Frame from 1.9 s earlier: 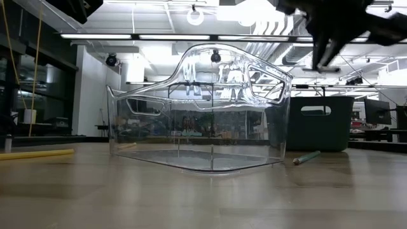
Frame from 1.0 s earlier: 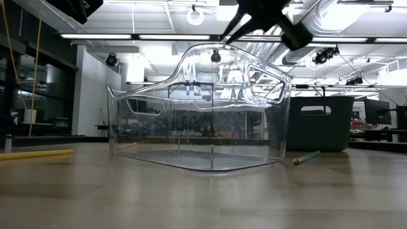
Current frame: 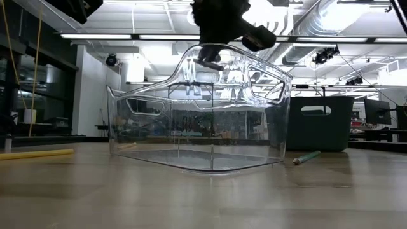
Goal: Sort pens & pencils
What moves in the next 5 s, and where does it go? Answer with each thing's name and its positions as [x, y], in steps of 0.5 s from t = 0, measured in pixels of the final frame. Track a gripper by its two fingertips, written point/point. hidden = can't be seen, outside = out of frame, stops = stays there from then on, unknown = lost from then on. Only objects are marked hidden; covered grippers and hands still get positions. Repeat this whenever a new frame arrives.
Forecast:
dark pencil: [209, 65] [207, 69] [198, 153] stops
robot's left gripper: [84, 23]/[73, 16] [83, 23]/[73, 16] [83, 23]/[72, 17] [71, 40]/[63, 35] [101, 72]/[102, 70] [117, 93]/[121, 93] [124, 116]/[130, 116] [125, 129]/[132, 129] [124, 129]/[132, 129] [127, 136]/[135, 136] [134, 126]/[141, 127]
robot's right gripper: [203, 64]/[203, 64] [204, 70]/[205, 70] [201, 69]/[209, 74] [196, 60]/[202, 63] [245, 41]/[248, 41] [272, 20]/[275, 21] [300, 9]/[302, 10] outside/[316, 2] stops

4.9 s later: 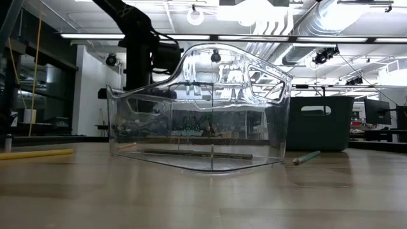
orange pencil with eraser: [125, 146] [125, 146] [125, 146] [125, 146] [125, 146] [127, 146] [128, 146] [128, 146] [130, 146] [131, 146] [136, 144]
robot's left gripper: [133, 129]/[140, 129] [128, 133]/[136, 134] [127, 134]/[135, 135] [127, 134]/[134, 135] [127, 135]/[135, 135] [128, 144]/[135, 145] [129, 144]/[136, 145] [131, 145]/[139, 145] [134, 145]/[136, 145] [134, 145]/[135, 145] [138, 143]/[139, 143]

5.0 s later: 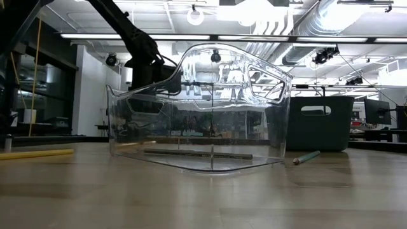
orange pencil with eraser: [136, 144] [146, 128] [161, 109] [174, 84] [180, 59] [191, 40] [192, 55] [190, 64] [190, 65] [192, 114] [191, 153]
robot's left gripper: [138, 143]/[139, 143] [153, 129]/[154, 129] [163, 108]/[164, 108] [176, 85]/[176, 85] [187, 55]/[187, 54] [200, 32]/[200, 31] [196, 53]/[196, 52] [197, 62]/[196, 61] [198, 62]/[198, 61] [197, 66]/[195, 60] [142, 33]/[142, 29]

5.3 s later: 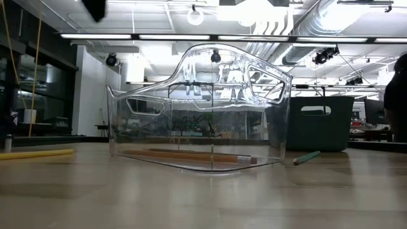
robot's left gripper: [101, 22]/[105, 19] outside outside outside/[4, 70] outside/[6, 118] outside/[1, 141] outside/[5, 154] outside outside outside outside

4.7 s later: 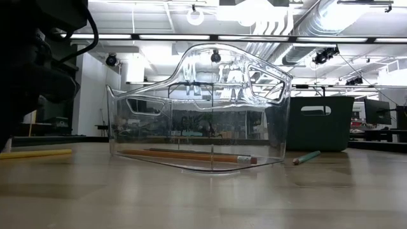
yellow pencil: [34, 153] [34, 153] [42, 134] [43, 96] [95, 70] [139, 50] [153, 57] [167, 64] [178, 70] [180, 74] [189, 81]
robot's left gripper: outside outside [2, 137]/[3, 137] [1, 94]/[2, 94] [59, 49]/[59, 49] [154, 52]/[156, 51] [178, 67]/[179, 66] [182, 72]/[183, 71] [177, 72]/[177, 71] [172, 76]/[171, 76] [178, 89]/[177, 89]

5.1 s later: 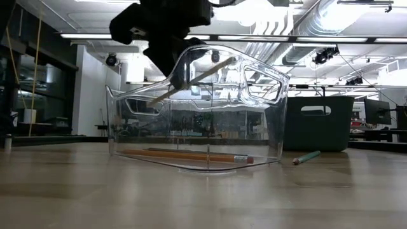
yellow pencil: [191, 83] [199, 96] [207, 143] [217, 152] [220, 152] stops
robot's left gripper: [180, 89]/[179, 89] [185, 93]/[183, 93] [189, 94]/[181, 91] [201, 37]/[199, 35] [159, 5]/[158, 4] [129, 10]/[127, 8] [127, 18]/[125, 16] [126, 19]/[124, 16] [122, 22]/[120, 20] stops
robot's right gripper: outside outside outside/[304, 0] outside/[281, 1] [266, 24]/[264, 29] [289, 80]/[286, 84] [312, 110]/[307, 112] [320, 139]/[313, 140] [323, 134]/[314, 137] [320, 132]/[312, 134] [303, 140]/[295, 142]

